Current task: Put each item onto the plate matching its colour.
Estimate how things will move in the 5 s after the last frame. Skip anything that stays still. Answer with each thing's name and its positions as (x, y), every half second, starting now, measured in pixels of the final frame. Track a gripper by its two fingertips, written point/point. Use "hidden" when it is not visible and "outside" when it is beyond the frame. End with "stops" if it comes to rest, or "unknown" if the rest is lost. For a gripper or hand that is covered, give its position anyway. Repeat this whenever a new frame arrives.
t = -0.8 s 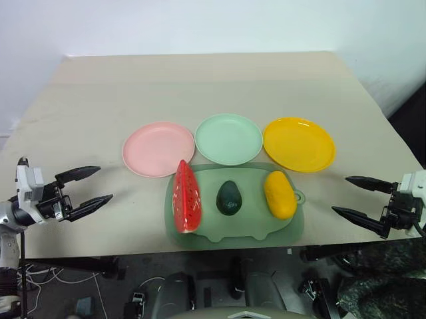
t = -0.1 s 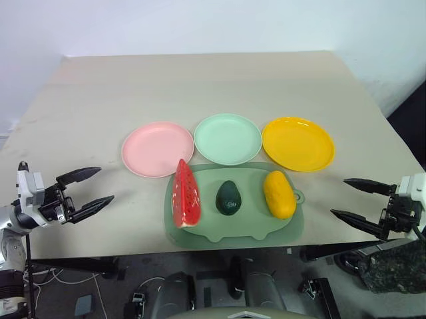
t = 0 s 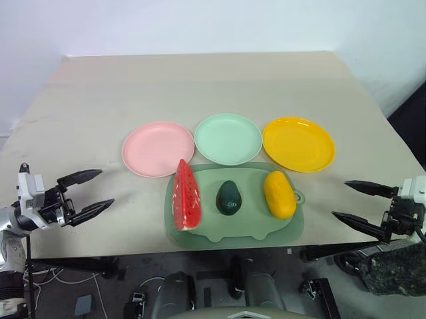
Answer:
yellow mango: (280, 195) (280, 195) (278, 195) (277, 196) (287, 166) (301, 145) (305, 144) (311, 144) (317, 144) stops
dark green avocado: (228, 198) (228, 198) (228, 198) (228, 198) (228, 198) (228, 198) (228, 198) (228, 198) (228, 199) (229, 194) (233, 158)
left gripper: (103, 171)/(114, 199) (107, 177)/(118, 207) (109, 179)/(120, 209) (110, 178)/(122, 208) (111, 176)/(123, 205) (116, 172)/(128, 202) (119, 170)/(132, 199) (118, 169)/(131, 197) (119, 167)/(131, 196) (122, 167)/(134, 196) (125, 165)/(137, 194)
right gripper: (344, 183)/(331, 213) (328, 181)/(317, 211) (304, 182)/(293, 206) (276, 184)/(264, 199) (284, 156)/(270, 166) (299, 136)/(285, 144) (305, 125)/(285, 135) (276, 143)/(253, 156) (238, 178)/(219, 190) (228, 186)/(213, 198) (234, 152)/(220, 163)

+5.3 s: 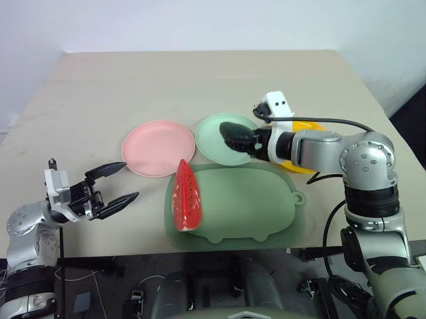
yellow mango: (317, 144) (318, 145) (319, 146) (319, 146) (321, 146) (326, 148) stops
dark green avocado: (236, 136) (237, 136) (235, 140) (240, 137) (237, 137) (243, 137) stops
red watermelon slice: (186, 196) (187, 196) (188, 196) (188, 196) (190, 196) (194, 195) (193, 194) (192, 189) (178, 164) (166, 144) (167, 144)
left gripper: (127, 163)/(139, 193) (133, 159)/(144, 190) (138, 156)/(148, 188) (165, 142)/(163, 179) (189, 150)/(174, 184) (205, 181)/(178, 205) (204, 191)/(177, 208) (207, 190)/(187, 206) (191, 160)/(178, 179) (178, 135)/(171, 157) (174, 127)/(170, 154)
right gripper: (237, 132)/(224, 142) (253, 124)/(237, 135) (270, 120)/(250, 132) (315, 165)/(301, 193) (322, 189)/(315, 226) (318, 190)/(308, 224) (316, 189)/(303, 222) (315, 182)/(302, 215) (311, 179)/(297, 211) (307, 176)/(293, 207) (307, 174)/(293, 204)

